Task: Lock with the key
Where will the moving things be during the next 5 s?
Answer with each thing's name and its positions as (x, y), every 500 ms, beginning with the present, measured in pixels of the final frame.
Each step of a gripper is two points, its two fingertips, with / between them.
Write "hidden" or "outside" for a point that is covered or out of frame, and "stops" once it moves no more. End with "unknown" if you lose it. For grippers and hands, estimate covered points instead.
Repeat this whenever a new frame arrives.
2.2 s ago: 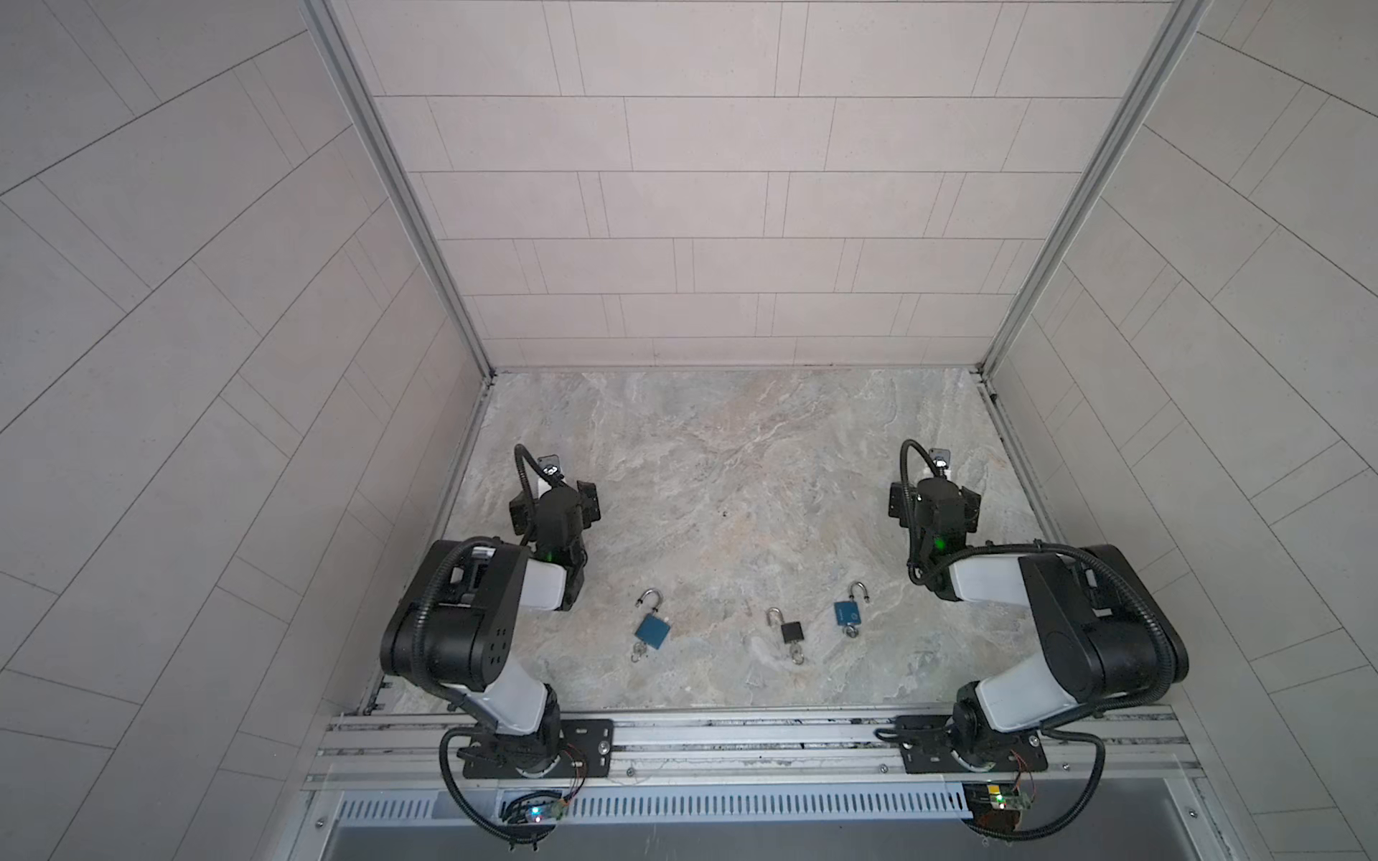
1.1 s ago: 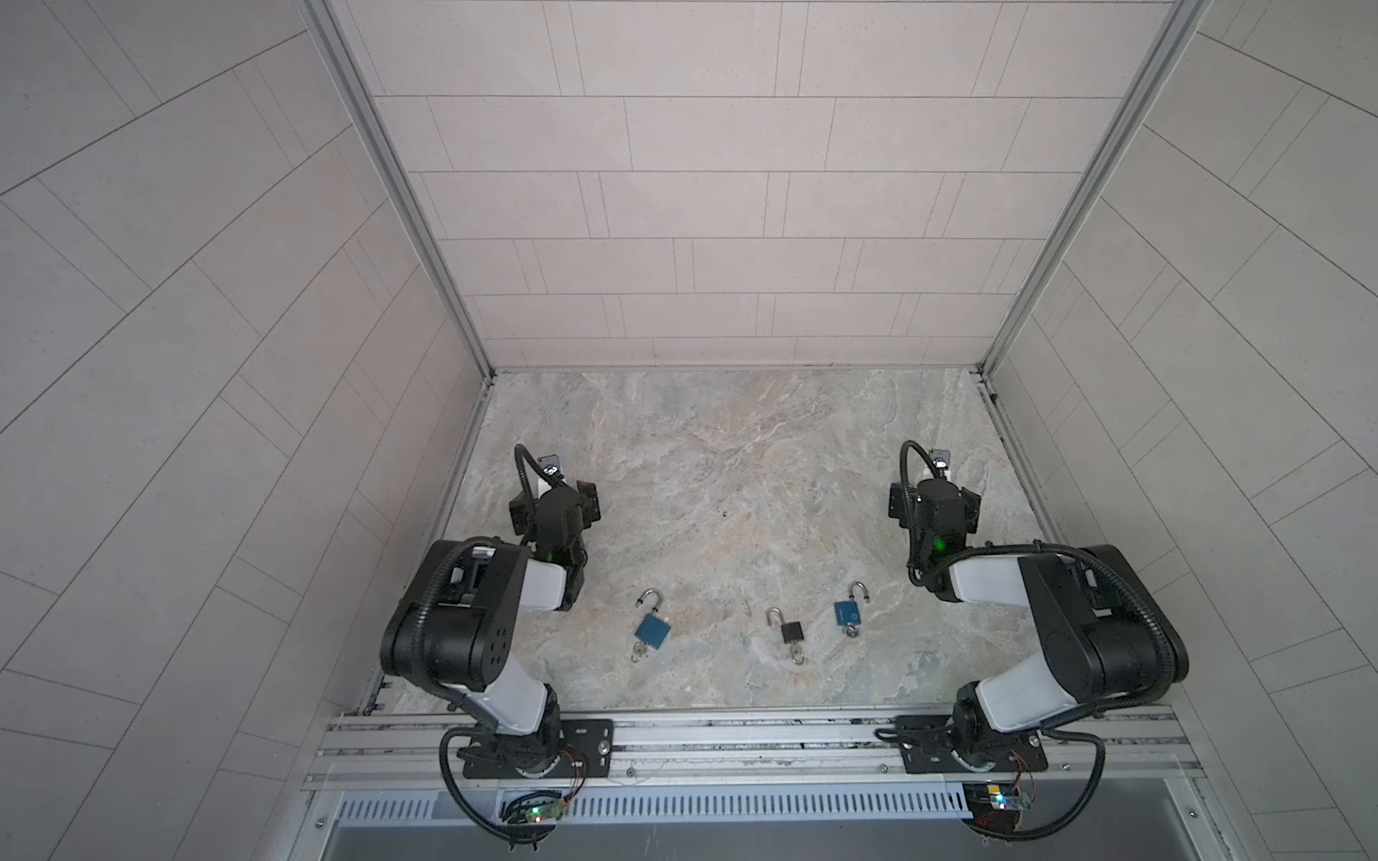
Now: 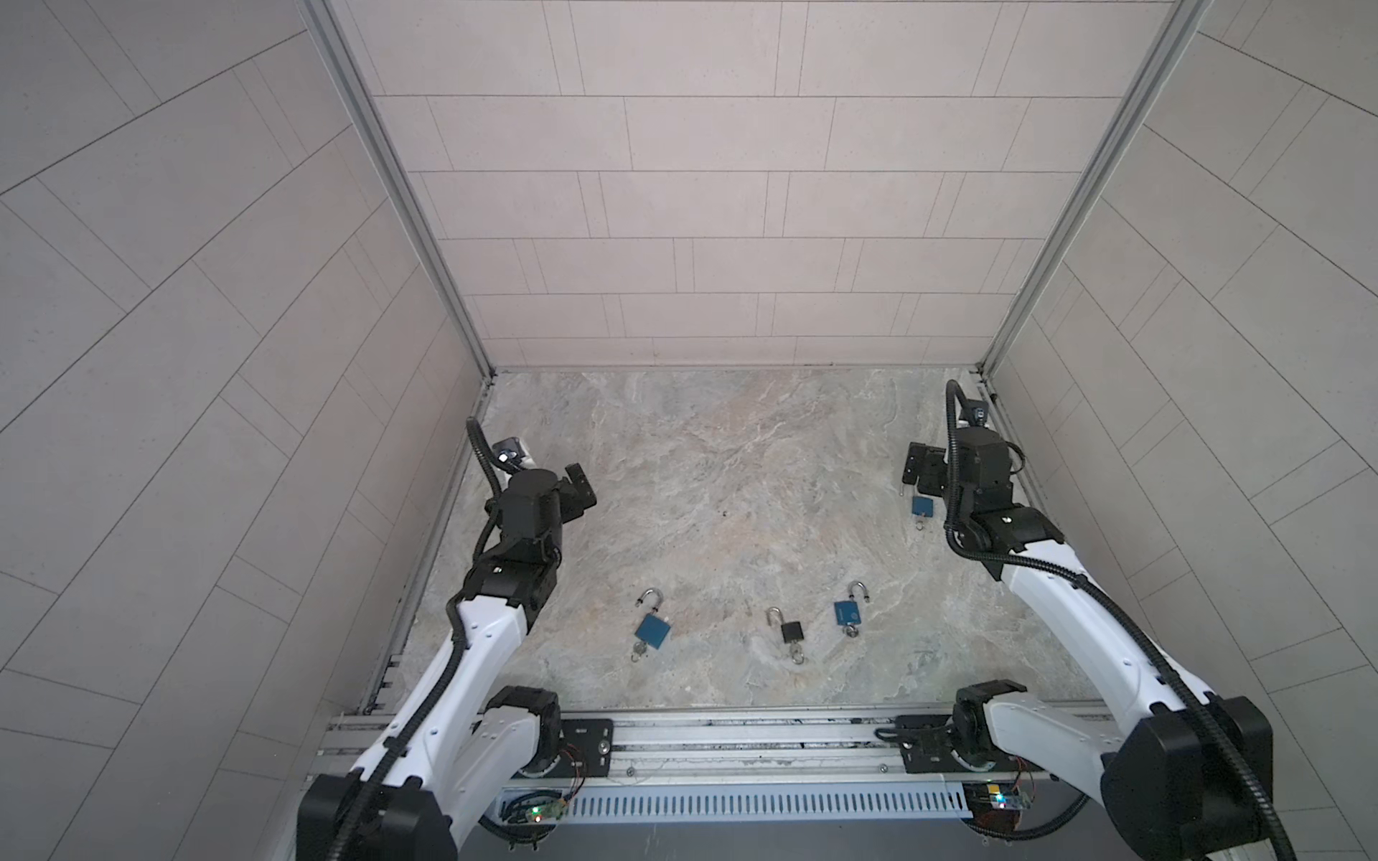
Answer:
black padlock with key: (790, 633) (790, 633) (790, 633) (790, 633) (790, 633) (790, 633) (790, 633) (790, 633) (790, 633) (783, 629) (756, 621)
left gripper: (512, 506)/(581, 478) (548, 527)/(608, 532) (585, 554)/(631, 570) (599, 558)/(637, 581) (607, 555)/(640, 585) (593, 557)/(628, 583) (591, 557)/(625, 583) (594, 554)/(629, 582) (604, 548)/(638, 579) (616, 546)/(648, 575) (640, 542)/(676, 565)
right gripper: (909, 465)/(982, 482) (878, 521)/(939, 507) (848, 585)/(889, 550) (810, 620)/(833, 570) (771, 648)/(775, 583) (776, 650)/(780, 594) (779, 649)/(786, 602) (781, 645)/(793, 613) (784, 641)/(798, 624) (778, 635)/(793, 622) (752, 626)/(765, 613)

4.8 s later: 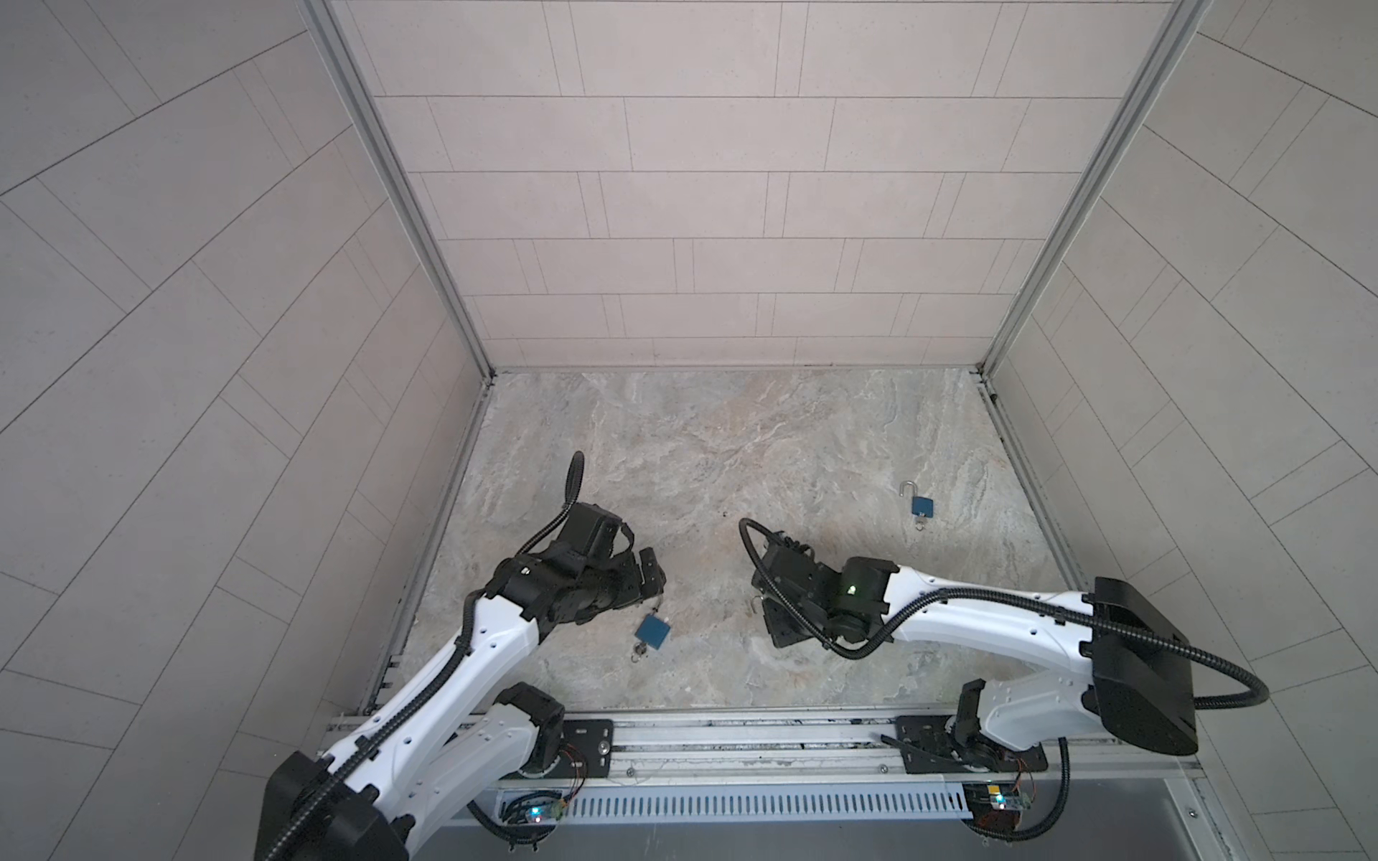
black padlock with key: (773, 622) (731, 618) (705, 605) (698, 599) (692, 597) (680, 589) stops
left gripper: (627, 545)/(659, 573) (661, 537)/(701, 554) (669, 553)/(697, 564) (668, 559)/(690, 570) (666, 563)/(683, 574) (667, 566)/(683, 577) (669, 568)/(679, 573) stops
right gripper: (769, 629)/(784, 616) (727, 623)/(738, 610) (703, 609)/(712, 598) (696, 603)/(705, 593) (690, 599)/(698, 588) (676, 593)/(685, 584) stops

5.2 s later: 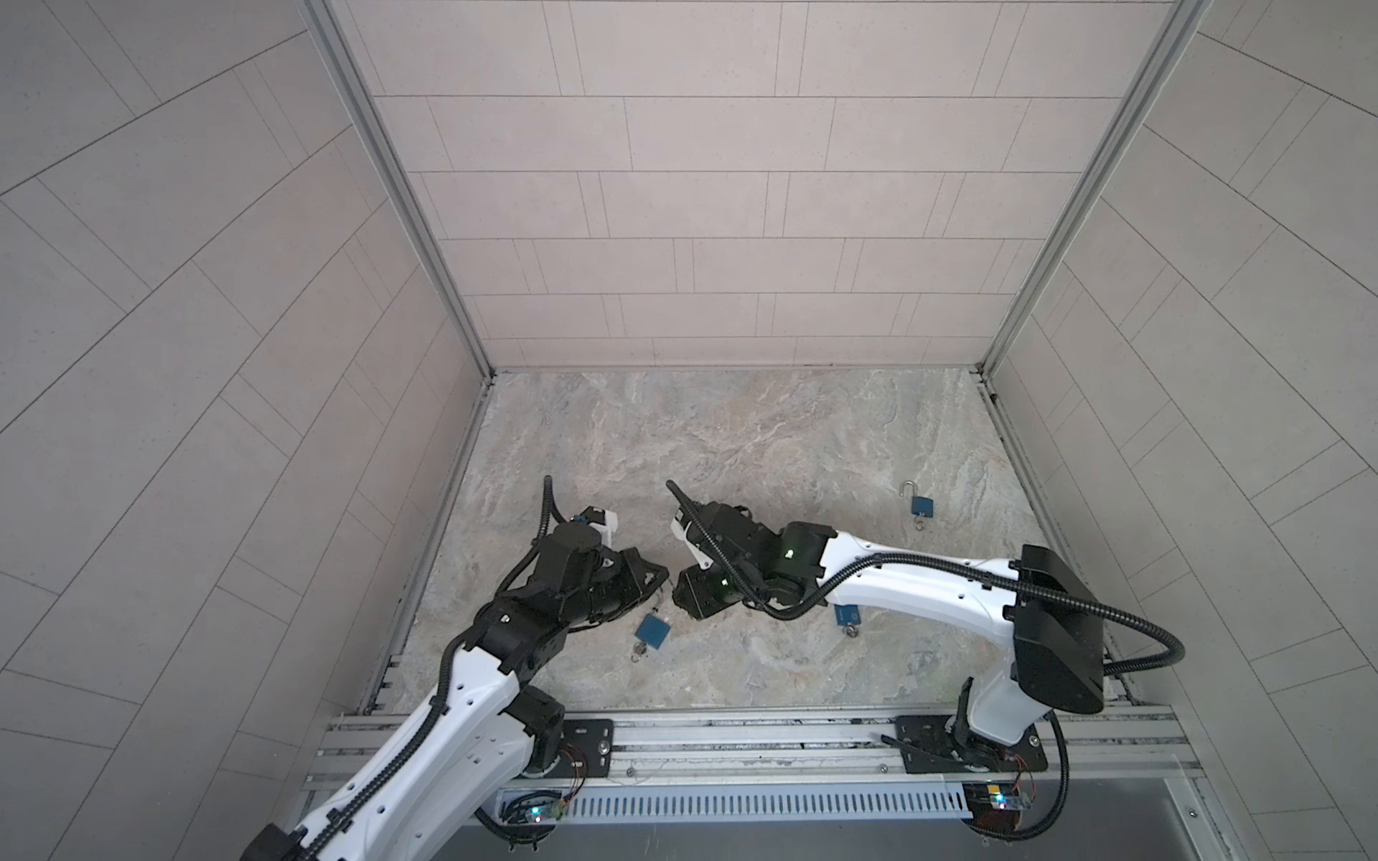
black padlock with key: (676, 590) (674, 591) (681, 578) (686, 561) stops
left gripper: (668, 568)/(670, 573) (664, 564)/(666, 568) (669, 551)/(671, 555) (670, 533)/(673, 537) stops
right gripper: (672, 596)/(683, 585) (684, 606)/(703, 591) (700, 613)/(725, 595) (693, 610)/(723, 586) (687, 597)/(716, 569) (685, 582)/(713, 557) (683, 573)/(710, 549) (680, 569)/(706, 544) stops

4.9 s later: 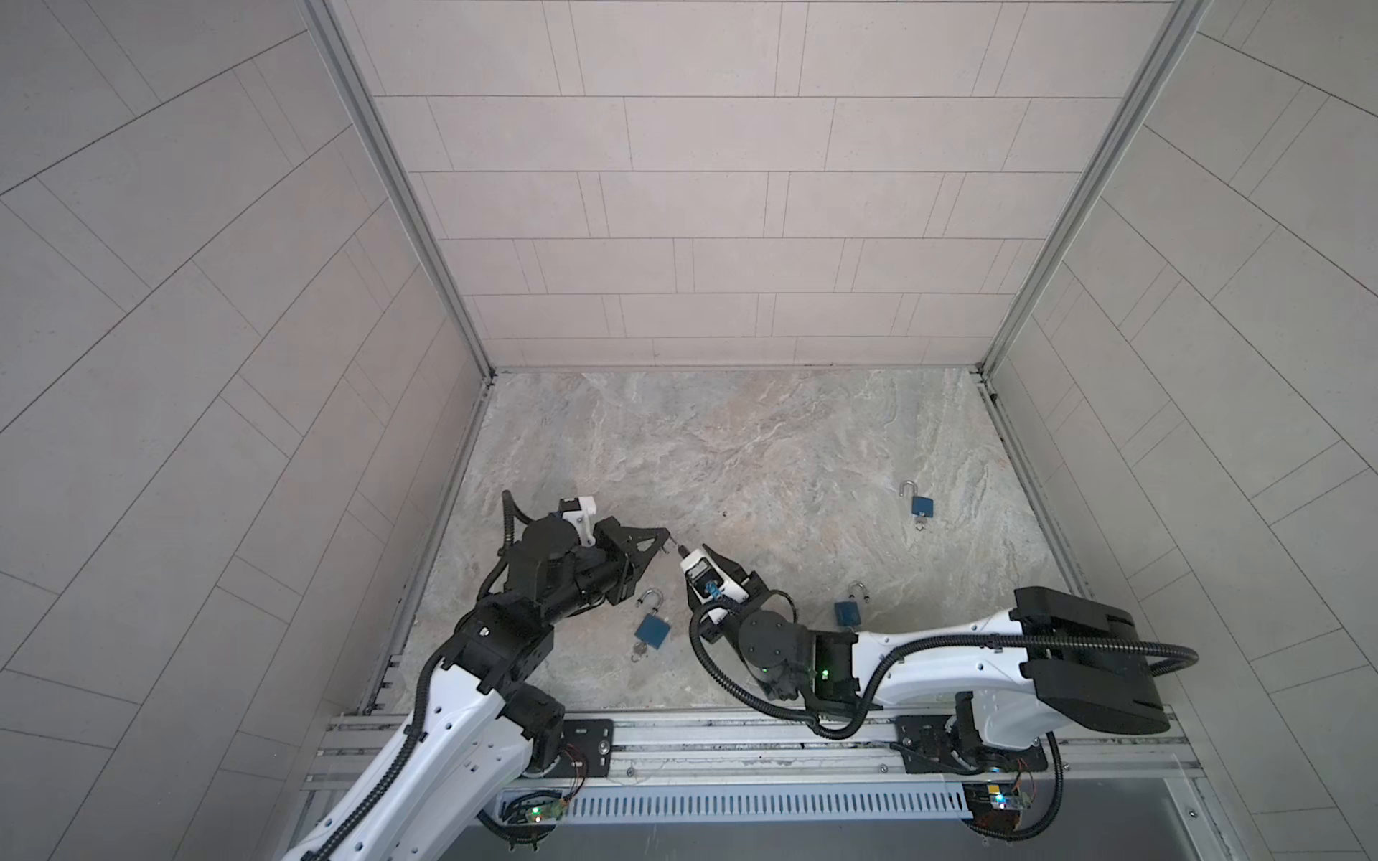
black padlock with key: (685, 555) (685, 555) (685, 555) (690, 547) (700, 534) (695, 532) (694, 525) (695, 521) stops
left gripper: (668, 530)/(670, 534) (668, 530)/(670, 534) (668, 531)/(670, 536) (671, 524)/(673, 528) (680, 514)/(683, 519) (678, 512)/(680, 517) (677, 505)/(679, 509) (678, 499)/(680, 504) stops
right gripper: (683, 562)/(700, 545) (685, 560)/(698, 547) (685, 560)/(692, 552) (688, 549)/(694, 542) (693, 536)/(698, 525) (687, 536)/(693, 523) (685, 528)/(692, 518) (687, 523)/(693, 512) stops

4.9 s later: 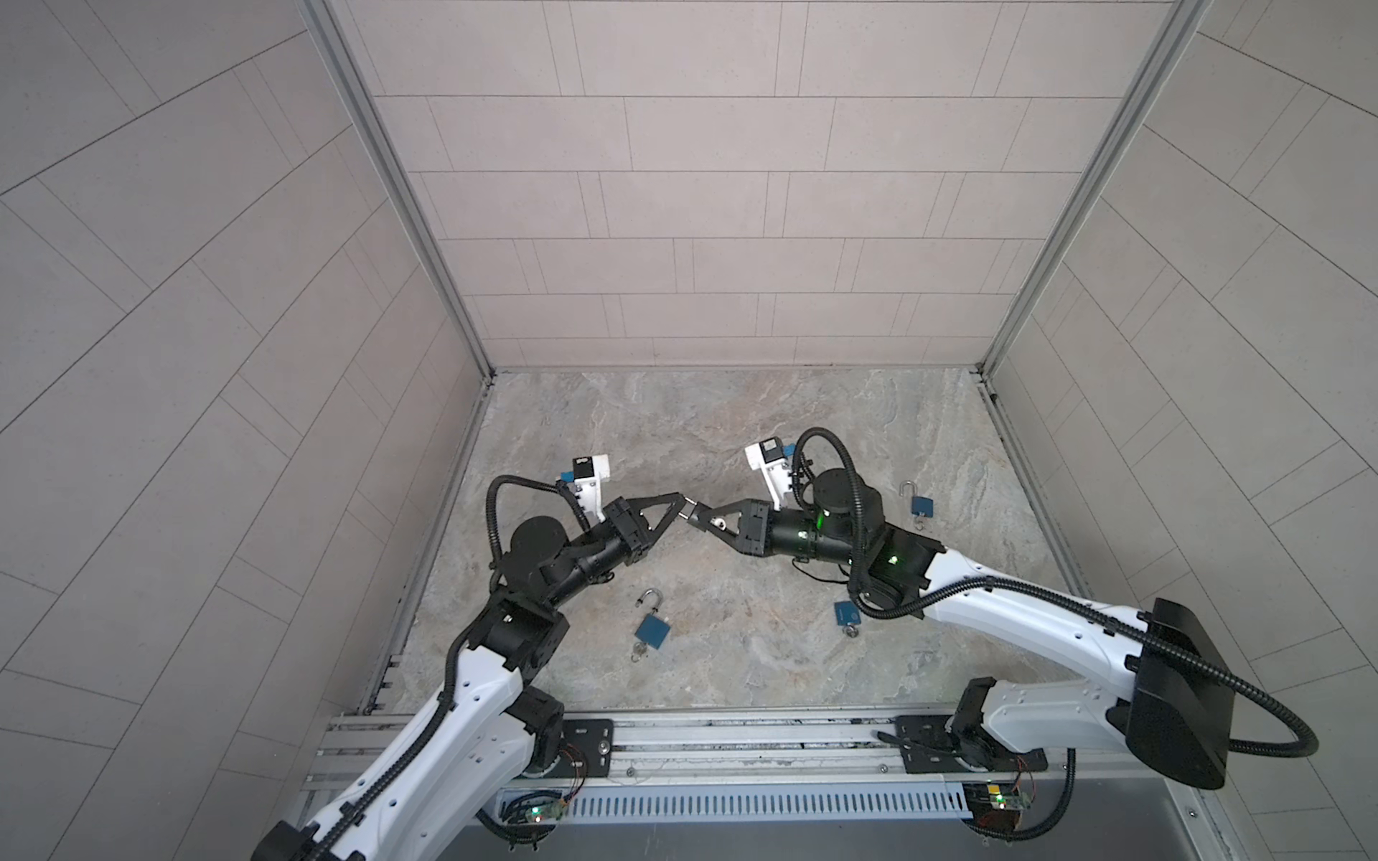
black padlock with key: (700, 514) (700, 517) (700, 517) (700, 515) (693, 510) (680, 495) (669, 488) (667, 488) (674, 500) (684, 517) (692, 511)
left gripper: (680, 493)/(683, 497) (683, 495)/(685, 499) (683, 497)/(685, 502) (681, 494)/(683, 498) (678, 491)/(680, 495) (663, 478)/(668, 482) (656, 475)/(661, 479) (655, 475)/(659, 480) (666, 485)/(670, 490) (679, 500)/(681, 506) (673, 502)/(675, 507)
right gripper: (689, 519)/(695, 506) (691, 521)/(698, 508) (691, 523)/(698, 510) (691, 521)/(698, 508) (687, 514)/(691, 501) (674, 499)/(678, 486) (663, 492)/(667, 479) (661, 492)/(665, 480) (667, 506)/(671, 494) (676, 525)/(680, 514) (683, 520)/(688, 507)

